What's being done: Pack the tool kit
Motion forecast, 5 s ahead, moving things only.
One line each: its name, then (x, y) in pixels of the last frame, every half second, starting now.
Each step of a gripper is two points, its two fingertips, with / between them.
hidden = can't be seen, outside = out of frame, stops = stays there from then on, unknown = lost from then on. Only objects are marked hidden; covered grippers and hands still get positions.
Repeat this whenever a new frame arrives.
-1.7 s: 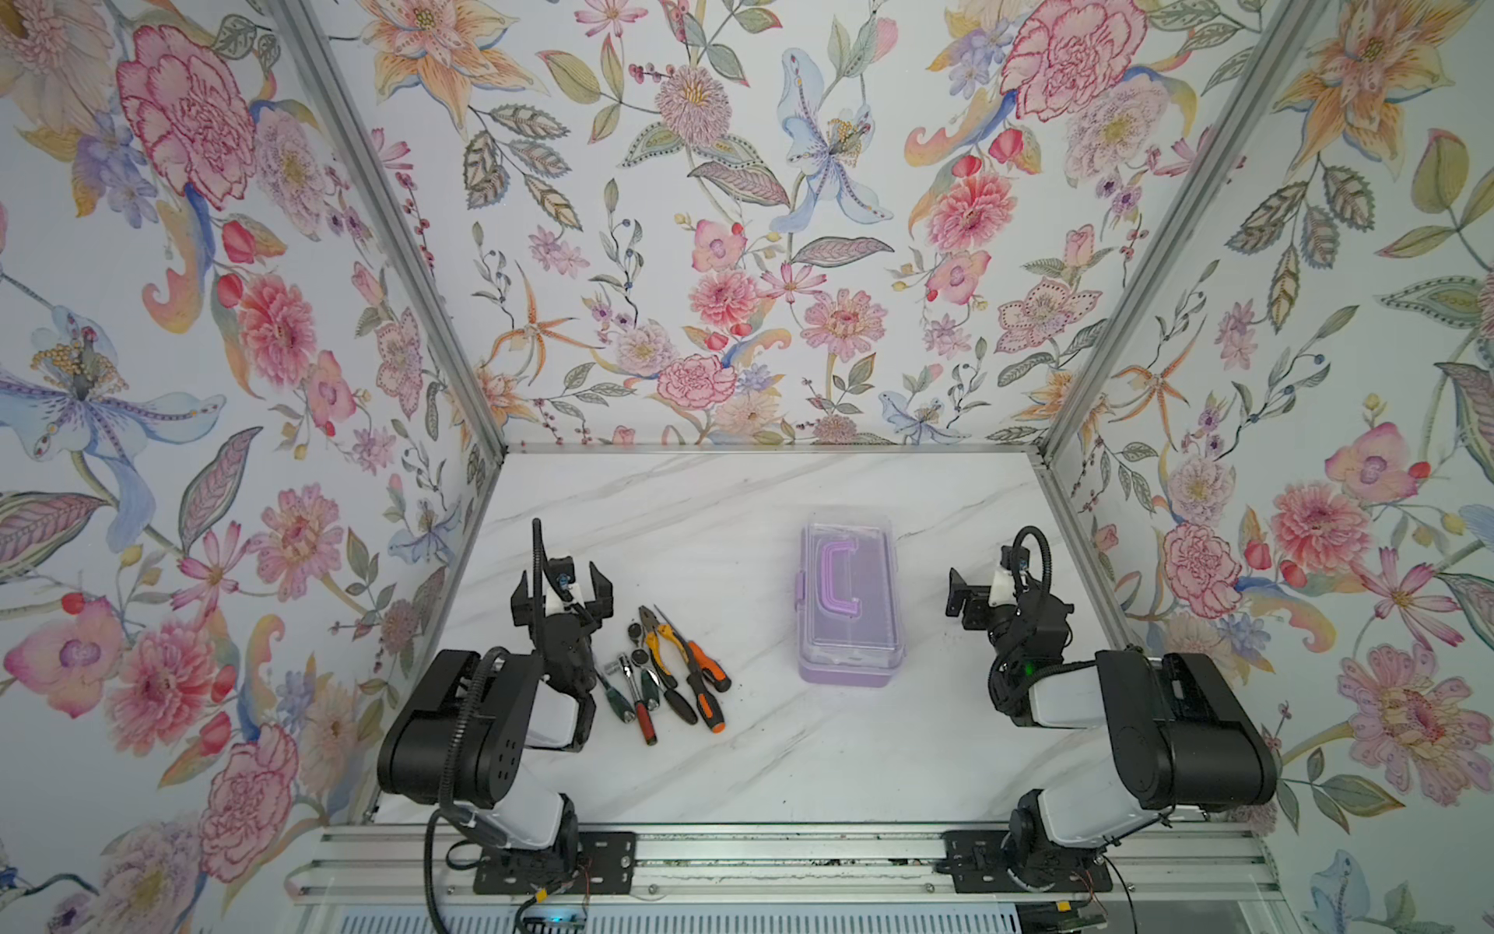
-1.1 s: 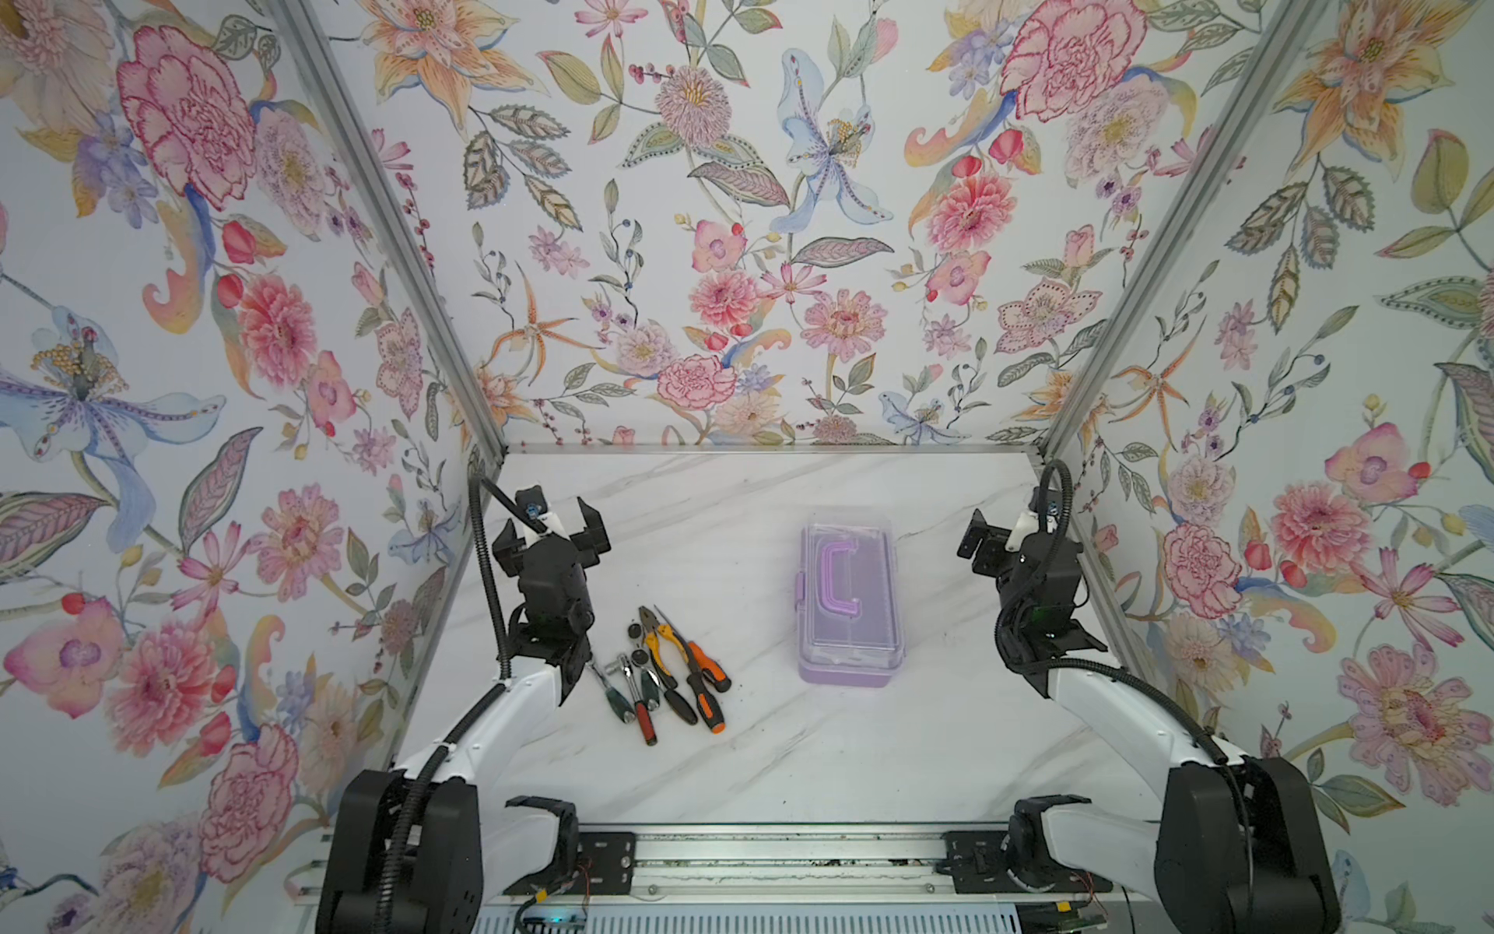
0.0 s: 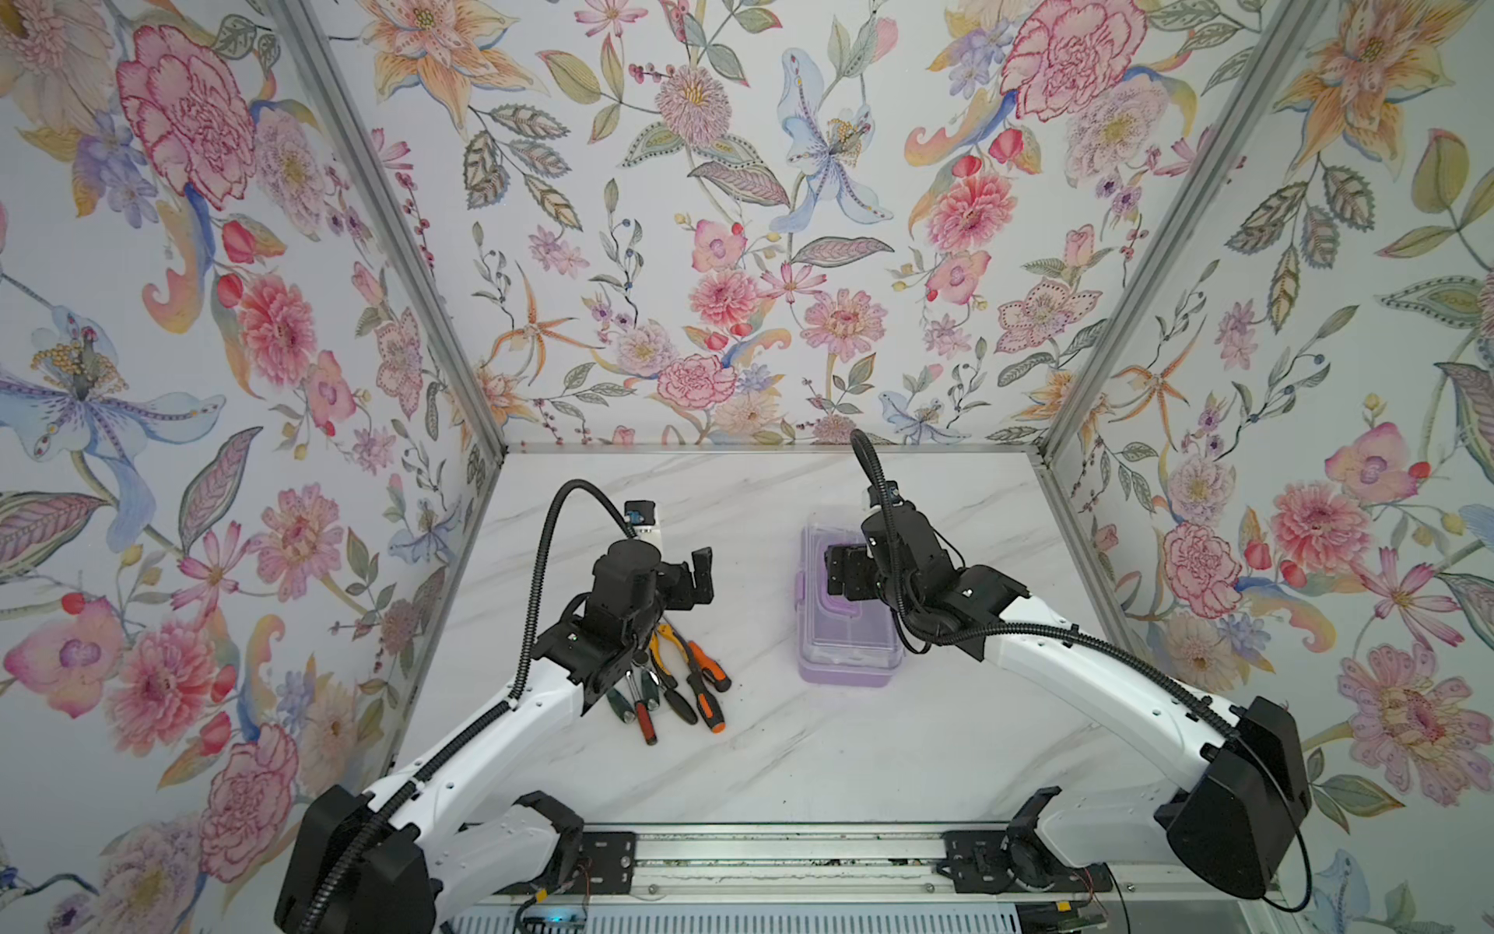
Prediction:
robot's left gripper: (651, 553)/(710, 552) (672, 552)/(729, 553) (678, 556)/(734, 557) (674, 568)/(730, 569) (675, 567)/(730, 568) (690, 560)/(745, 564) (715, 553)/(767, 560) (722, 546)/(774, 553) (722, 547)/(773, 554) (723, 553)/(774, 561) (735, 558)/(784, 566)
robot's right gripper: (827, 556)/(882, 553) (835, 574)/(870, 572) (820, 578)/(852, 579) (804, 573)/(833, 580) (801, 556)/(821, 569) (798, 553)/(813, 566) (786, 566)/(805, 577) (788, 569)/(802, 578) (790, 569)/(802, 577) (795, 573)/(801, 577) (811, 570)/(812, 574)

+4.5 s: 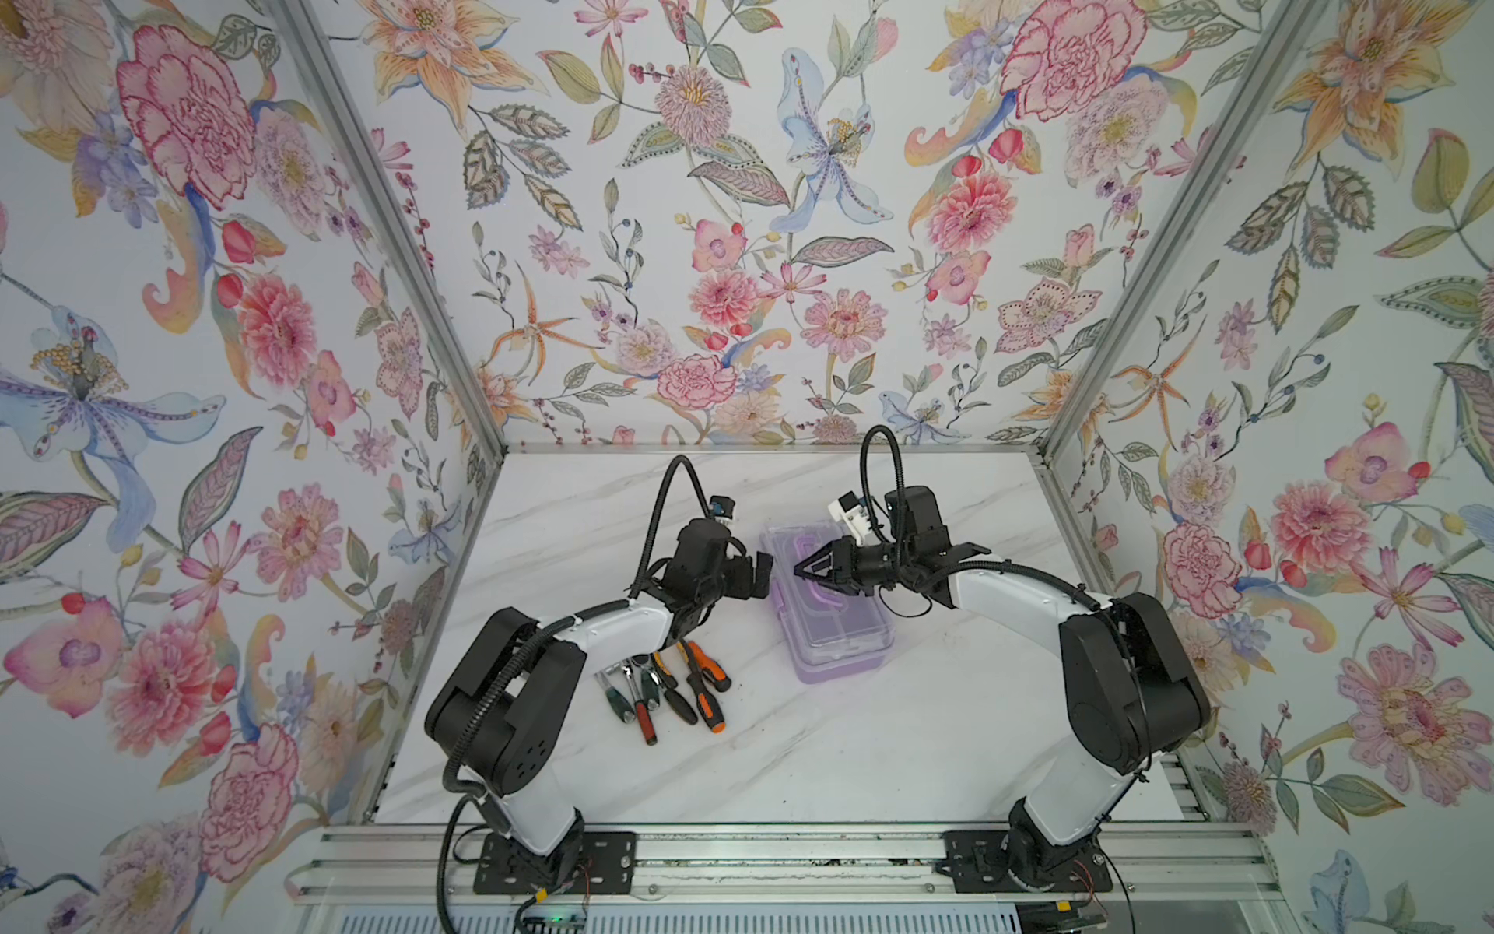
purple toolbox with clear lid: (826, 598) (824, 600) (815, 609) (815, 609) (815, 609) (816, 609) (832, 606) (846, 603) (841, 606) (805, 607) (793, 604)
robot's left gripper: (723, 553)/(774, 561) (733, 558)/(782, 566) (742, 570)/(779, 569) (747, 605)/(766, 596) (762, 612)/(777, 601) (772, 605)/(778, 590) (757, 514)/(753, 507) (730, 554)/(752, 545) (732, 557)/(758, 548) (759, 558)/(787, 550) (775, 542)/(803, 534)
robot's right gripper: (794, 572)/(801, 577) (809, 570)/(810, 574) (819, 579)/(820, 583) (820, 579)/(820, 583) (819, 579)/(820, 583) (821, 579)/(821, 582) (817, 575)/(819, 579) (807, 581)/(812, 582) (818, 573)/(821, 576) (800, 556)/(800, 561) (812, 544)/(819, 563)

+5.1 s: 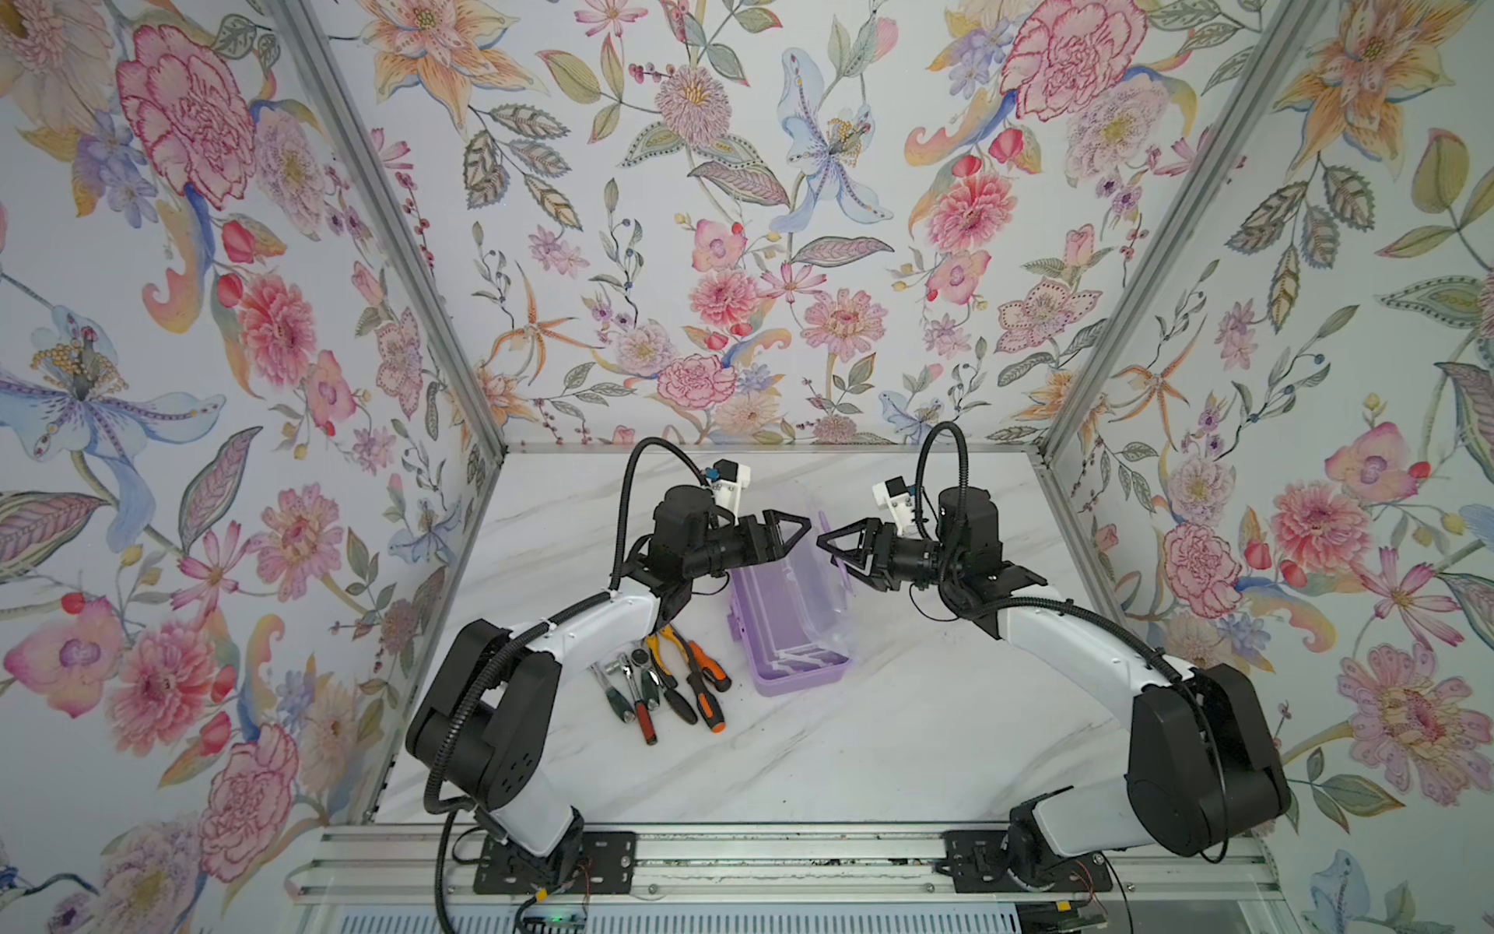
robot's left gripper: (782, 531)/(810, 524) (829, 504)/(857, 499) (890, 525)/(917, 522) (894, 537)/(925, 534) (890, 531)/(919, 528) (781, 518)/(823, 516) (691, 593)/(738, 590) (706, 593)/(749, 590) (710, 578)/(754, 575) (602, 641)/(646, 623) (571, 694)/(597, 674)
robot's right gripper: (818, 541)/(831, 559) (864, 549)/(900, 560) (892, 573)/(931, 586) (908, 592)/(949, 609) (916, 590)/(957, 608) (898, 577)/(939, 590) (878, 578)/(916, 588) (875, 578)/(913, 587) (866, 567)/(902, 574) (839, 556)/(873, 559) (830, 559)/(862, 561)

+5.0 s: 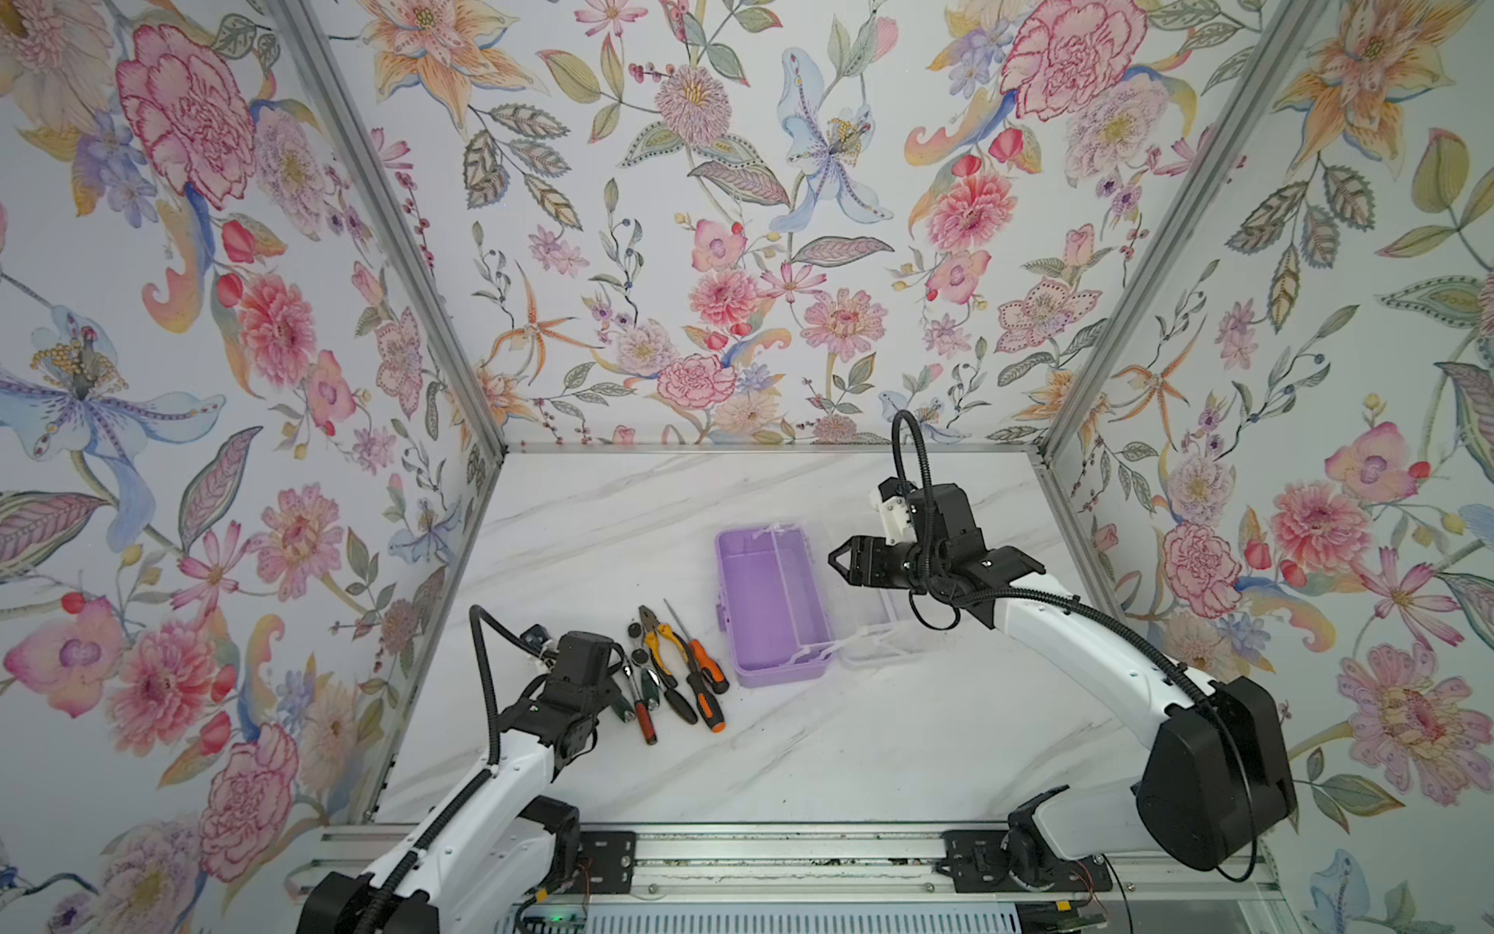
green-handled ratchet: (607, 686) (607, 686) (607, 686) (607, 686) (607, 686) (614, 665) (614, 666) (614, 667) (616, 662) (639, 624) (687, 577)
robot's left gripper: (571, 694)/(597, 674) (575, 686)/(601, 668) (581, 672)/(604, 657) (591, 656)/(605, 649) (594, 654)/(608, 647) (599, 626)/(614, 620) (604, 631)/(618, 626) (603, 639)/(623, 631) (609, 641)/(620, 637) (609, 634)/(615, 632) (715, 533)/(722, 531)

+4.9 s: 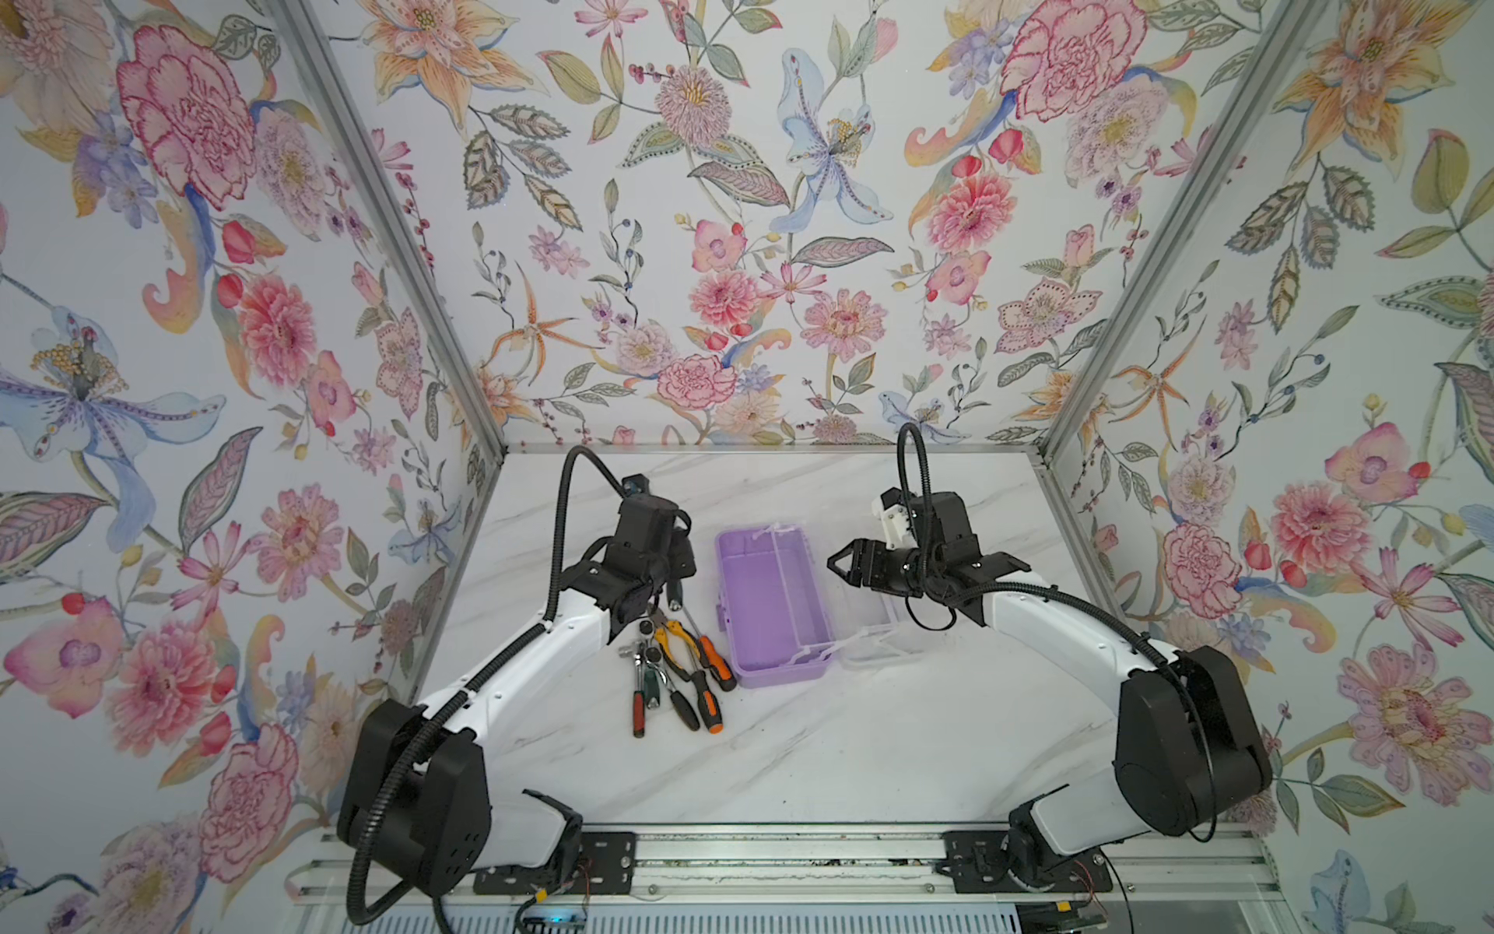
green-handled ratchet: (670, 574) (757, 587) (770, 605) (796, 619) stops
red-handled ratchet: (637, 696) (637, 696) (637, 696) (637, 696) (637, 696) (637, 696) (638, 694) (639, 690) (645, 666) (723, 612) (768, 591)
robot's left gripper: (670, 544)/(677, 543) (764, 564)/(770, 562) (769, 586)/(775, 584) (764, 564)/(785, 557) (670, 624)/(690, 618) (614, 668)/(631, 661) (630, 669)/(644, 664) (632, 663)/(639, 660) (629, 639)/(636, 637) (727, 571)/(733, 569) (766, 565)/(772, 563)

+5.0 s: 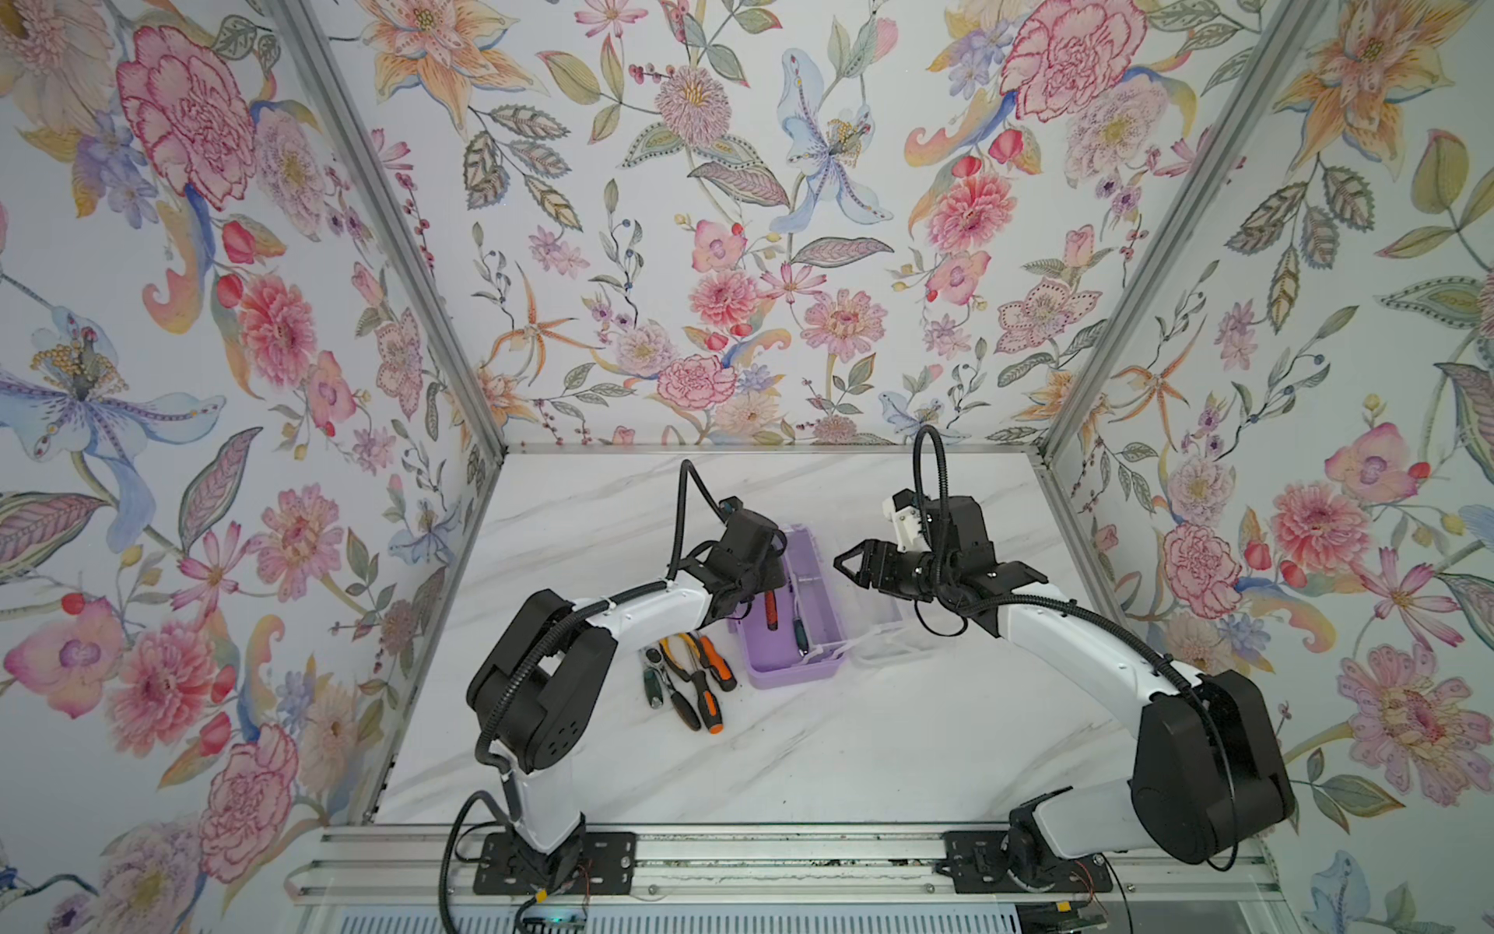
black-handled ratchet: (670, 689) (670, 689) (670, 689) (670, 689) (670, 689) (668, 691) (668, 691) (666, 689) (662, 687) (709, 629) (752, 588)
robot's left gripper: (766, 565)/(772, 563) (773, 573)/(785, 569) (760, 554)/(774, 551) (660, 621)/(681, 614) (644, 658)/(660, 651) (654, 665)/(668, 659) (656, 667)/(669, 662) (659, 671)/(670, 668) (659, 669)/(665, 667) (705, 600)/(710, 597) (769, 557)/(774, 556)
robot's right gripper: (835, 562)/(861, 571) (843, 563)/(869, 573) (843, 562)/(868, 570) (801, 567)/(828, 570) (786, 579)/(813, 581) (788, 580)/(816, 582) (790, 578)/(816, 582) (793, 580)/(818, 584) (794, 577)/(819, 581) stops

